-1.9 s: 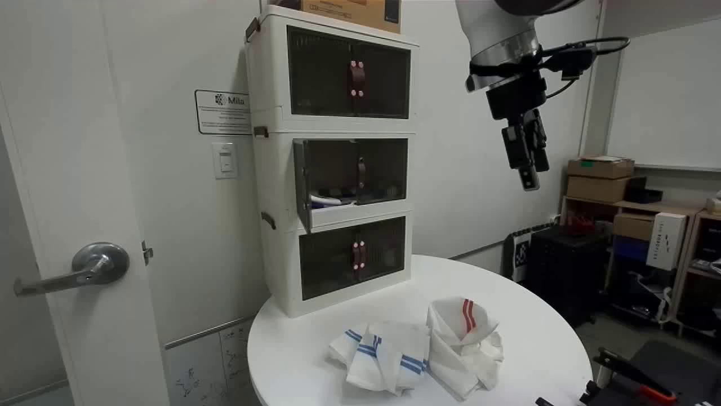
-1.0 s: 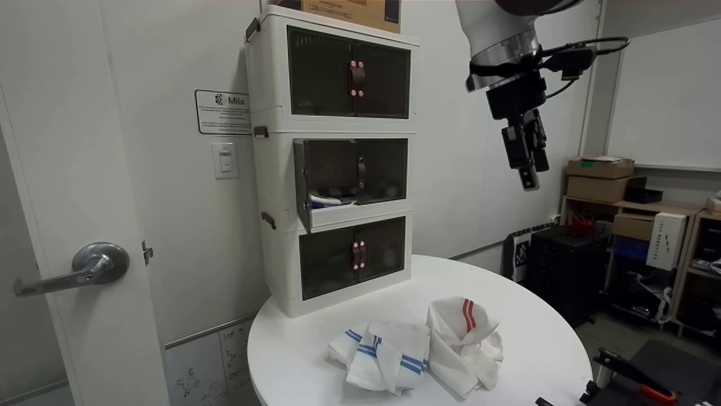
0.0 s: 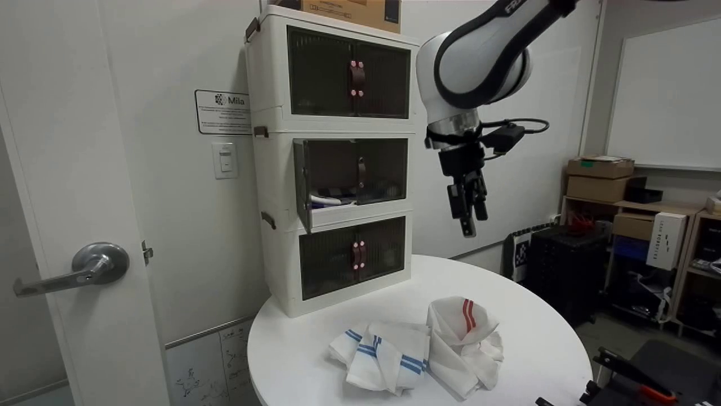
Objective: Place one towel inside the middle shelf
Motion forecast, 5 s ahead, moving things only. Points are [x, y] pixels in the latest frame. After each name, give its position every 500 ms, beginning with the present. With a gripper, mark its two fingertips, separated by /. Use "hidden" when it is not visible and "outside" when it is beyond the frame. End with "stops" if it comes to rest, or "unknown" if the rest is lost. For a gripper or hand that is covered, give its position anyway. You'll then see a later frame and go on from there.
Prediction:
white towel with blue stripes: [385, 359] [385, 359] [385, 359] [385, 359] [389, 368] [391, 370] [390, 369] [388, 362] [384, 343] [381, 318] [375, 296]
gripper: [483, 219]/[471, 235] [439, 273]/[431, 291] [399, 318]/[390, 339] [384, 331]/[375, 353] [388, 352]/[383, 365] [390, 366]/[389, 368] [389, 361]/[388, 362] [388, 352]/[386, 353] [385, 321]/[383, 322] [382, 295]/[381, 296] [375, 277]/[374, 278]

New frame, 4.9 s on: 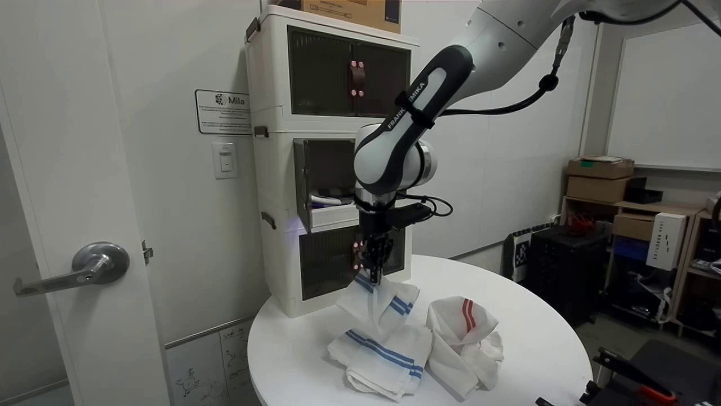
white towel with blue stripes: [379, 304] [367, 272] [355, 240] [344, 209] [339, 187] [337, 184] [333, 189] [332, 196] [331, 201] stops
gripper: [378, 283]/[377, 284] [364, 254]/[362, 255] [354, 222]/[352, 222] [346, 193]/[344, 193] [343, 167]/[341, 168] [339, 169]/[337, 170] [328, 170]/[326, 171] [329, 181]/[316, 183] [341, 249]/[315, 259] [381, 291]/[355, 308] [393, 273]/[368, 292]

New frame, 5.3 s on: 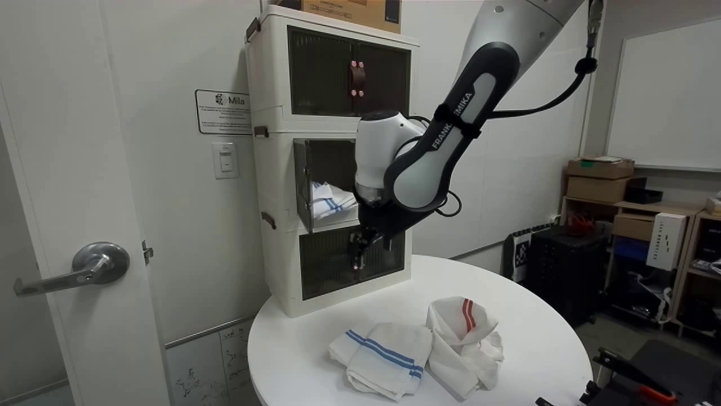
gripper: [385, 250]/[360, 267] [364, 209]/[340, 224] [350, 189]/[327, 203] [344, 199]/[329, 208] [334, 198]/[332, 199] [331, 180]/[329, 181] [330, 177]/[328, 178] [331, 177]/[326, 179] [337, 176]/[318, 181] [336, 184]/[310, 191] [357, 182]/[328, 193]

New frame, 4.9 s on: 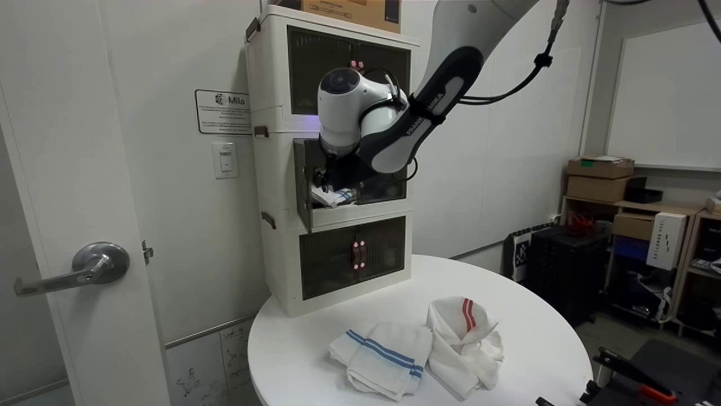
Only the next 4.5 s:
gripper: [353, 179]/[325, 190] [363, 175]/[330, 185] [366, 153]/[327, 152] [357, 133]/[315, 129] [333, 129]/[290, 124] [323, 144]/[282, 144] [320, 139]/[278, 141] [391, 114]/[354, 123] [449, 134]/[420, 148] [487, 162]/[458, 172]

